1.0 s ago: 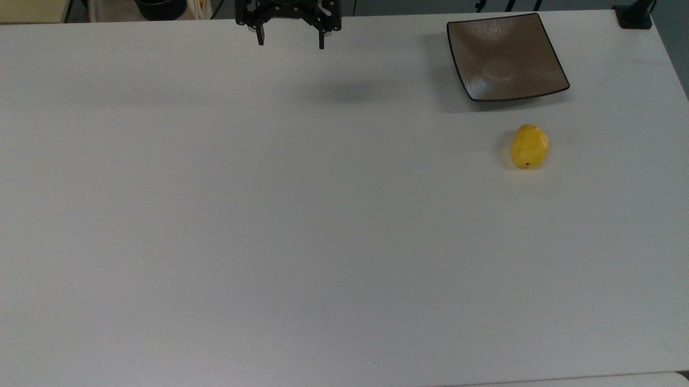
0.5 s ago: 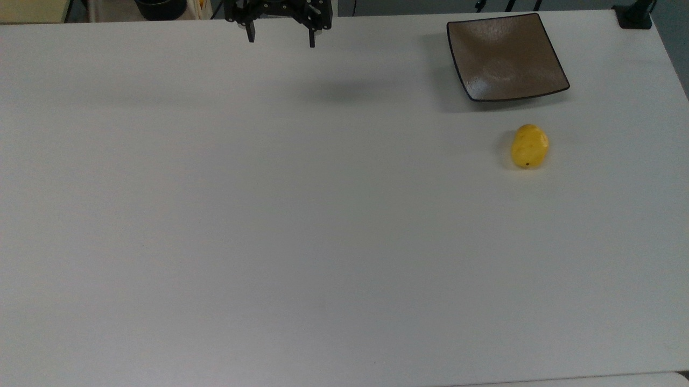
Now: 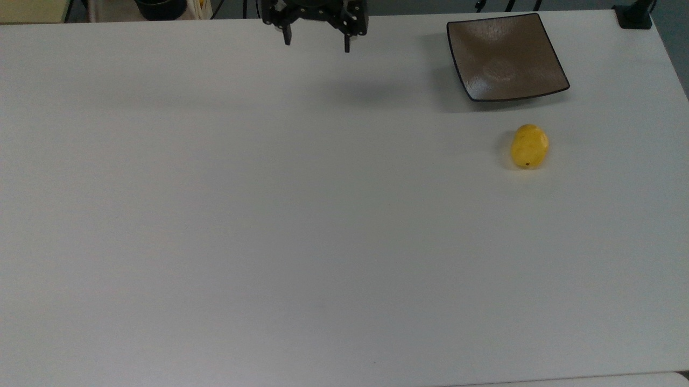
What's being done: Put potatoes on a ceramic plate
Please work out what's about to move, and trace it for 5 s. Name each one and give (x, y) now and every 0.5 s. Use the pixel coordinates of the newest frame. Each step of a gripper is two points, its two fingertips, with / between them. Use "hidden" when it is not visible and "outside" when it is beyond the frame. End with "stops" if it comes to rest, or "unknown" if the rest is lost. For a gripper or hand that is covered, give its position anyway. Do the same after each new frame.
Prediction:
yellow potato: (530, 146) (530, 146) (530, 146) (530, 146) (530, 146) (528, 145) (522, 148) (531, 132) (525, 93) (510, 69) (506, 49)
gripper: (292, 40)/(345, 47) (363, 66)/(416, 75) (435, 95)/(487, 99) (483, 118)/(534, 119) (502, 131)/(550, 133) (502, 141)/(547, 143) (506, 147)/(540, 148) (514, 135)/(551, 137) (509, 96)/(545, 98) (491, 63)/(524, 63) (482, 61)/(526, 61)

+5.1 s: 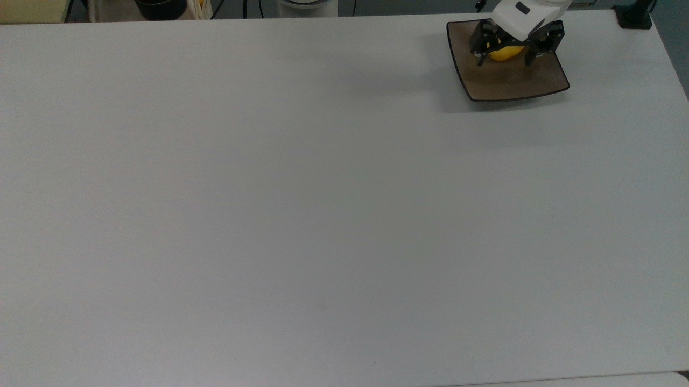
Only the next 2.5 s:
gripper: (482, 61)/(526, 61) (482, 60)/(527, 60) (420, 58)/(468, 55) (328, 39)/(382, 40) (259, 25)/(314, 28) (236, 20)/(290, 24)

